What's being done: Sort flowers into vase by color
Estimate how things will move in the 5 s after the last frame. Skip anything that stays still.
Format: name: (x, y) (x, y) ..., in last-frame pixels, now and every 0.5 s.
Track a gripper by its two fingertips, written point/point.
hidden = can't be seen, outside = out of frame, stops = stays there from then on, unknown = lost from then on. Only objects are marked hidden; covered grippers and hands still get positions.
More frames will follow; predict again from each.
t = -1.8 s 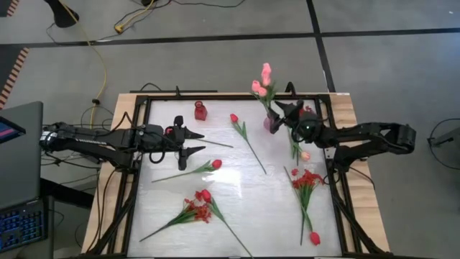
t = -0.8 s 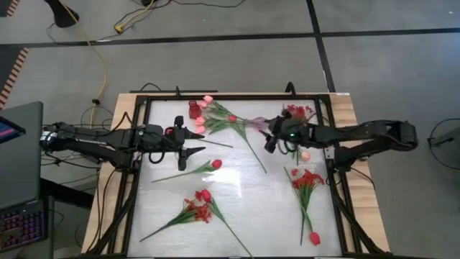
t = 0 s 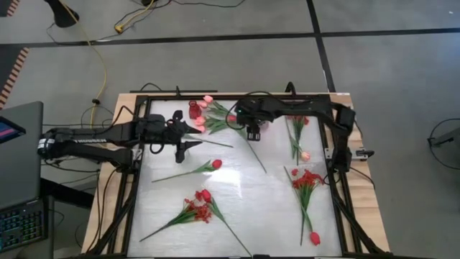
bunch of pink tulips: (220, 117) (220, 117) (220, 117) (220, 117) (220, 117) (221, 119) (218, 113) (228, 103) (261, 101) (269, 97) (253, 93)
robot's left gripper: (201, 133)/(202, 142) (200, 130)/(201, 138) (201, 130)/(201, 139) (201, 130)/(201, 138) (200, 130)/(201, 139) (194, 126)/(194, 135) (186, 121)/(188, 130) (187, 124)/(188, 132) stops
robot's right gripper: (250, 129)/(250, 119) (250, 129)/(251, 120) (250, 129)/(251, 120) (249, 127)/(250, 122) (251, 127)/(252, 122) (250, 127)/(251, 123) (252, 129)/(254, 124) (251, 126)/(253, 120) (260, 122)/(262, 116) stops

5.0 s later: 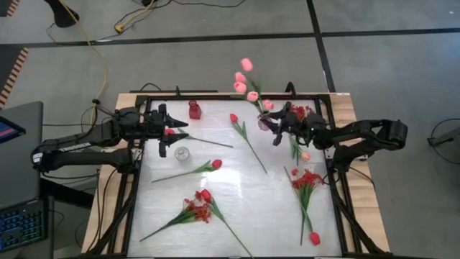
pink glass vase: (264, 122) (260, 123) (259, 120) (257, 122) (256, 126) (255, 130) (254, 131) (254, 131) (254, 132) stops
bunch of pink tulips: (253, 93) (246, 93) (246, 90) (258, 90) (264, 93) (268, 97) (267, 97) (266, 100) (265, 101) (270, 102) (265, 105)
robot's left gripper: (188, 125)/(188, 134) (189, 126)/(189, 134) (195, 127)/(196, 135) (226, 137)/(226, 146) (247, 133)/(247, 141) (248, 125)/(249, 140) (261, 124)/(261, 141) (261, 126)/(262, 140) (261, 128)/(262, 140) (260, 129)/(260, 141) (255, 127)/(255, 139)
robot's right gripper: (260, 119)/(262, 114) (257, 121)/(259, 116) (256, 116)/(258, 111) (255, 119)/(256, 113) (256, 126)/(256, 119) (255, 127)/(255, 121) (255, 128)/(255, 122) (255, 128)/(254, 122) (254, 129)/(254, 122) (254, 134)/(253, 121) (256, 136)/(255, 122)

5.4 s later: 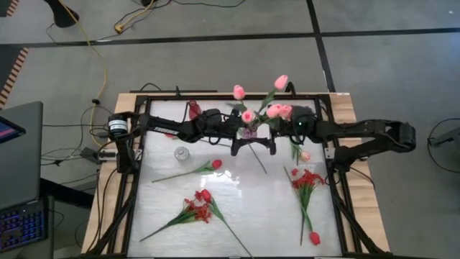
pink glass vase: (249, 134) (249, 137) (248, 141) stops
bunch of pink tulips: (259, 109) (255, 114) (251, 119) stops
robot's left gripper: (256, 127)/(256, 140) (256, 128)/(256, 140) (256, 126)/(256, 141) (255, 130)/(255, 140) (255, 130)/(255, 141) (248, 127)/(247, 142) (232, 124)/(230, 139) (204, 131)/(203, 146) (191, 140)/(190, 156) stops
robot's right gripper: (248, 138)/(248, 123) (247, 136)/(247, 120) (247, 134)/(247, 121) (247, 126)/(247, 125) (247, 131)/(249, 121) (253, 138)/(254, 123) (261, 139)/(263, 125) (272, 149)/(274, 136) (284, 161)/(289, 149) (281, 143)/(291, 138) (284, 140)/(294, 135)

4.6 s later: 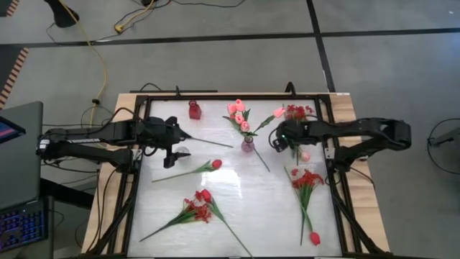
peach-pink tulip: (295, 140) (296, 139) (297, 137) (300, 123) (304, 111) (288, 139) (272, 167) (259, 186) (252, 189) (247, 183) (245, 180)
robot's left gripper: (191, 138)/(190, 154) (190, 138)/(190, 154) (190, 139)/(190, 154) (192, 136)/(192, 153) (193, 132)/(192, 150) (193, 146)/(189, 165) (202, 185)/(196, 201) (221, 196)/(217, 204) (239, 188)/(233, 195) (243, 181)/(238, 187) (243, 174)/(239, 179)
robot's right gripper: (280, 141)/(291, 136) (284, 140)/(293, 136) (291, 140)/(292, 139) (293, 122)/(293, 122) (303, 98)/(303, 98) (295, 133)/(295, 132) (270, 185)/(270, 185) (254, 189)/(254, 189) (249, 193)/(250, 193) (247, 189)/(247, 188) (246, 184)/(246, 184)

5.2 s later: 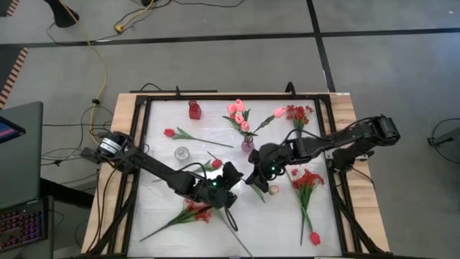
peach-pink tulip: (245, 179) (244, 178) (242, 183) (237, 191) (224, 194) (224, 196) (230, 189) (234, 183) (239, 178) (242, 178) (244, 178)
robot's left gripper: (242, 174)/(240, 177) (242, 175)/(242, 175) (242, 176)/(242, 176) (232, 183)/(232, 183) (216, 191)/(216, 191) (216, 193)/(216, 193) (222, 190)/(222, 190) (227, 184)/(227, 184) (232, 179)/(232, 179) stops
robot's right gripper: (246, 183)/(246, 183) (247, 182)/(247, 181) (247, 184)/(247, 179) (260, 185)/(259, 178) (266, 184)/(265, 176) (243, 198)/(241, 185) (232, 193)/(231, 180) (226, 189)/(226, 177) (224, 187)/(224, 175) (223, 179)/(223, 171) (223, 176)/(223, 175)

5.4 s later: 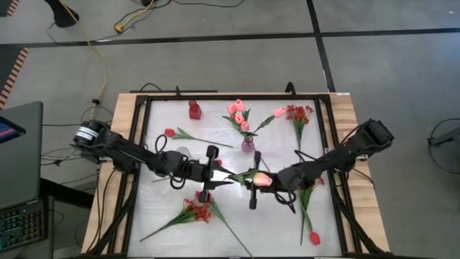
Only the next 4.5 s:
peach-pink tulip: (245, 179) (267, 153) (272, 130) (271, 129) (273, 127) (273, 126) (272, 125) (270, 128) (264, 133) (262, 136)
robot's left gripper: (235, 176)/(234, 182) (219, 158)/(217, 172) (214, 150)/(213, 164) (215, 150)/(213, 164) (206, 144)/(204, 158) (201, 143)/(200, 157) stops
robot's right gripper: (229, 177)/(229, 177) (254, 154)/(254, 154) (260, 132)/(260, 132) (260, 130)/(260, 130) (261, 130)/(261, 130) (260, 130)/(260, 130) (259, 128)/(260, 128) (258, 130)/(258, 130) (252, 135)/(252, 134) (249, 137)/(249, 137)

